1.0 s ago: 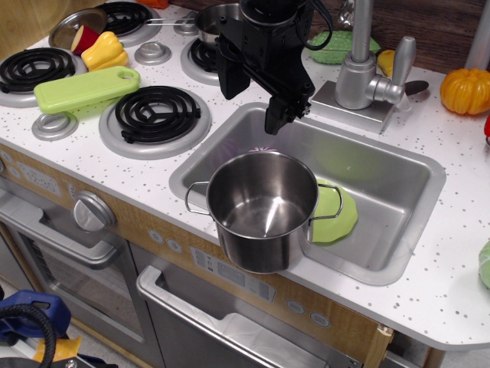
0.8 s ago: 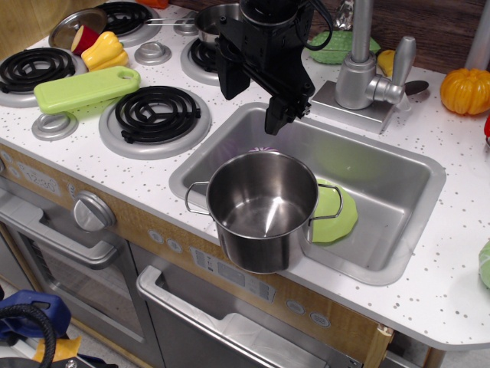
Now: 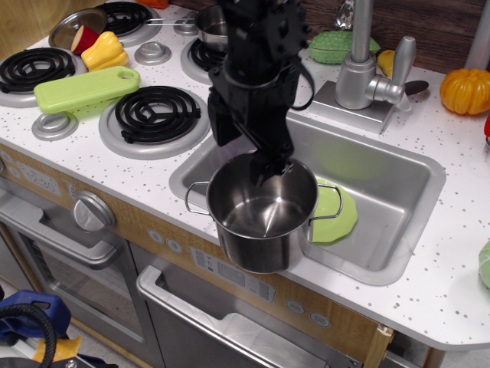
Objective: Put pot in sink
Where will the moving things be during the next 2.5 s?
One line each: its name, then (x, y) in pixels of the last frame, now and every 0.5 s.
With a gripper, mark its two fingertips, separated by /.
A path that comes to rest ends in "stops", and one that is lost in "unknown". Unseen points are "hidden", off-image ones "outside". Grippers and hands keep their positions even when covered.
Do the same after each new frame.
steel pot with two handles: (263, 210) (263, 210) (264, 212) (276, 195) (294, 140) (285, 182)
black robot gripper: (221, 144)/(257, 184) (216, 159)/(247, 196) (229, 186)/(237, 197) (241, 166)/(246, 172) (265, 113)/(269, 117) (268, 140)/(273, 146)

